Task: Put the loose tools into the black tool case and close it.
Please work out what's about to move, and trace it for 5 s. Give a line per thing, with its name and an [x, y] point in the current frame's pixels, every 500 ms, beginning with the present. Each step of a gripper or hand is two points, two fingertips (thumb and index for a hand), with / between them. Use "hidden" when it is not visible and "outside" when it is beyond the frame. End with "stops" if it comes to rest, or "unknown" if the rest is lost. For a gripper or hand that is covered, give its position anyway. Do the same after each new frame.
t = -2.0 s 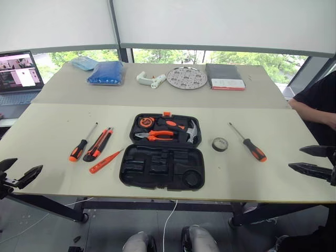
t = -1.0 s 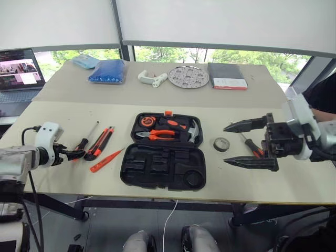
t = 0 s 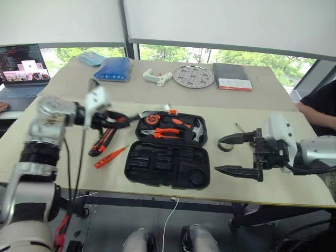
black and orange screwdriver: [135, 118] [158, 148] [160, 146] [159, 146] [159, 148] [159, 148] [157, 148] [158, 149] [158, 148] stops
black and orange screwdriver: [254, 144] [254, 144] [257, 145] [256, 145] [256, 145] [256, 146] [252, 144] [253, 145] [245, 145] [208, 149] [171, 153]
left gripper: [128, 117]/[130, 124] [146, 144]/[144, 151] [151, 143]/[147, 151] [161, 137]/[159, 142] [158, 142]/[155, 146] [160, 123]/[160, 138] [157, 118]/[159, 141] [152, 124]/[154, 147] [146, 125]/[149, 148] [135, 132]/[137, 154] [123, 138]/[125, 160]
right gripper: [218, 141]/[214, 168] [222, 142]/[214, 168] [222, 139]/[214, 165] [218, 141]/[211, 166] [217, 141]/[209, 166] [254, 145]/[240, 162] [273, 144]/[256, 154] [260, 149]/[246, 155] [251, 149]/[247, 153] [217, 149]/[215, 156] [183, 149]/[183, 159]
hand on the left: [5, 110]/[9, 104] [4, 110]/[8, 104] [6, 109]/[12, 102] [4, 109]/[9, 103] [3, 109]/[7, 105] [4, 111]/[9, 107] [2, 113]/[5, 109] [3, 113]/[7, 110] [5, 112]/[11, 109] [4, 113]/[8, 109] [2, 113]/[5, 109]

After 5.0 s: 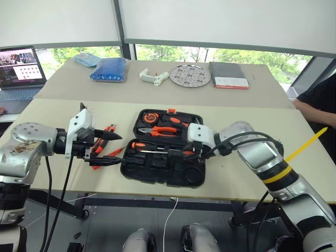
black and orange screwdriver: [171, 153] [174, 154] [175, 154] [174, 156] stops
left gripper: [123, 138]/[125, 160] [123, 135]/[126, 157] [124, 132]/[127, 154] [125, 132]/[128, 154] [125, 132]/[128, 154] [125, 133]/[128, 155] [125, 133]/[128, 155] [115, 139]/[120, 160] [55, 167]/[72, 182] [99, 147]/[112, 163] [109, 152]/[117, 163]
right gripper: [183, 149]/[183, 159] [180, 147]/[179, 156] [174, 145]/[173, 152] [177, 147]/[175, 152] [176, 149]/[174, 153] [174, 150]/[172, 154] [172, 151]/[171, 155] [174, 150]/[173, 158] [186, 136]/[186, 164] [187, 138]/[182, 163] [191, 138]/[185, 163]
hand on the left: [2, 113]/[5, 109] [2, 113]/[5, 109] [2, 112]/[6, 109] outside outside outside outside outside outside outside [7, 109]/[9, 102]

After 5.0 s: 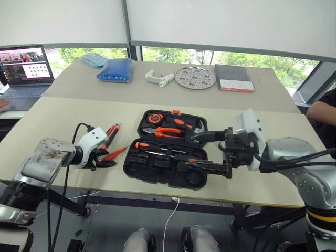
orange voltage tester pen: [112, 156] [124, 156] [138, 156] [152, 156] stops
left gripper: [109, 152]/[117, 163] [122, 153]/[125, 160] [136, 153]/[136, 159] [150, 153]/[148, 159] [153, 147]/[149, 161] [158, 148]/[156, 151] [154, 155]/[152, 159] [149, 153]/[148, 157] [148, 152]/[146, 156] [120, 144]/[128, 150] [93, 136]/[110, 144]
right gripper: [191, 138]/[185, 163] [194, 143]/[189, 169] [198, 149]/[192, 176] [202, 155]/[196, 182] [203, 155]/[196, 181] [203, 155]/[195, 181] [204, 153]/[196, 177] [203, 153]/[195, 177] [198, 148]/[192, 174] [189, 145]/[184, 171] [180, 141]/[177, 168]
hand on the left: [7, 109]/[9, 102] [15, 103]/[19, 98] [22, 96]/[27, 91] [29, 90]/[34, 85] [39, 90]/[44, 86] outside outside outside outside outside outside

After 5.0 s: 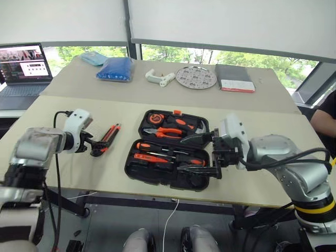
orange and black utility knife: [106, 140] [109, 137] [153, 167] [161, 172] [161, 172] [160, 172] [158, 172] [160, 172] [162, 172] [162, 171] [159, 171]
left gripper: [93, 136]/[110, 144] [108, 139]/[113, 142] [143, 157]/[137, 174] [158, 160]/[146, 177] [159, 162]/[152, 168] [151, 166]/[149, 170] [145, 166]/[143, 170] [153, 170]/[150, 173] [160, 173]/[157, 176] [165, 162]/[162, 165] [167, 115]/[167, 139]
right gripper: [180, 141]/[177, 168] [186, 144]/[182, 170] [197, 154]/[191, 181] [202, 155]/[193, 180] [202, 153]/[192, 178] [202, 154]/[193, 178] [202, 155]/[193, 179] [202, 156]/[193, 180] [201, 156]/[192, 181] [202, 157]/[192, 182] [251, 142]/[237, 155]

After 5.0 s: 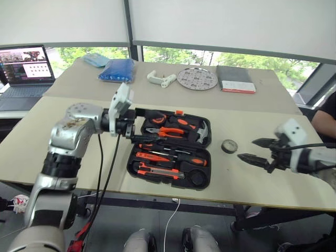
black and orange screwdriver: [161, 149] [161, 149] [161, 149] [162, 148] [163, 148] [164, 149] [165, 157] [165, 159] [164, 159] [164, 157] [166, 150]
black and orange screwdriver: [180, 158] [180, 158] [180, 158] [181, 158] [182, 158] [183, 160] [187, 164] [187, 166] [186, 166] [186, 163] [186, 157]
orange voltage tester pen: [154, 157] [154, 157] [154, 157] [155, 157] [155, 157] [156, 159] [159, 168] [159, 171] [159, 171] [159, 168] [160, 160]
orange and black utility knife: [159, 171] [159, 171] [159, 171] [160, 171] [160, 171] [162, 173] [167, 182] [167, 186] [167, 186] [167, 182] [167, 174]
roll of black tape: [229, 146] [229, 146] [208, 159] [199, 175] [199, 178] [200, 179] [208, 184] [209, 185] [209, 184] [208, 181] [206, 174]
black tool case: [172, 150] [172, 150] [172, 150] [173, 150] [173, 150] [174, 151] [177, 157] [177, 159] [176, 159] [176, 155] [178, 145]
left gripper: [167, 115]/[167, 139] [158, 131]/[158, 155] [157, 144]/[151, 168] [157, 147]/[150, 171] [146, 149]/[141, 163] [131, 153]/[130, 155] [135, 164]/[134, 167] [136, 153]/[135, 155] [141, 131]/[141, 134] [143, 130]/[143, 133] [143, 123]/[143, 126]
right gripper: [251, 142]/[237, 155] [225, 145]/[216, 155] [204, 159]/[201, 167] [195, 173]/[194, 185] [204, 168]/[203, 178] [220, 160]/[219, 162] [221, 170]/[221, 173] [220, 157]/[214, 161] [213, 132]/[204, 137] [207, 131]/[207, 134] [212, 126]/[211, 129]

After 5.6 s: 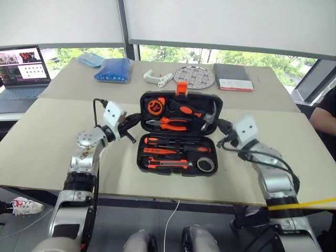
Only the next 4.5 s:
black tool case: [180, 134] [182, 144] [184, 151] [184, 152] [186, 153] [187, 153] [185, 154] [186, 154] stops
left gripper: [142, 114]/[142, 117] [127, 119]/[131, 125] [133, 119]/[137, 125] [155, 131]/[155, 133] [170, 142]/[169, 144] [196, 130]/[195, 132] [191, 138]/[191, 141] [193, 139]/[192, 142] stops
right gripper: [217, 120]/[216, 123] [219, 162]/[218, 167] [215, 188]/[214, 193] [211, 171]/[210, 174] [217, 152]/[216, 155] [215, 157]/[214, 159] [208, 166]/[208, 169] [213, 169]/[212, 172] [220, 169]/[220, 171] [223, 170]/[223, 172]

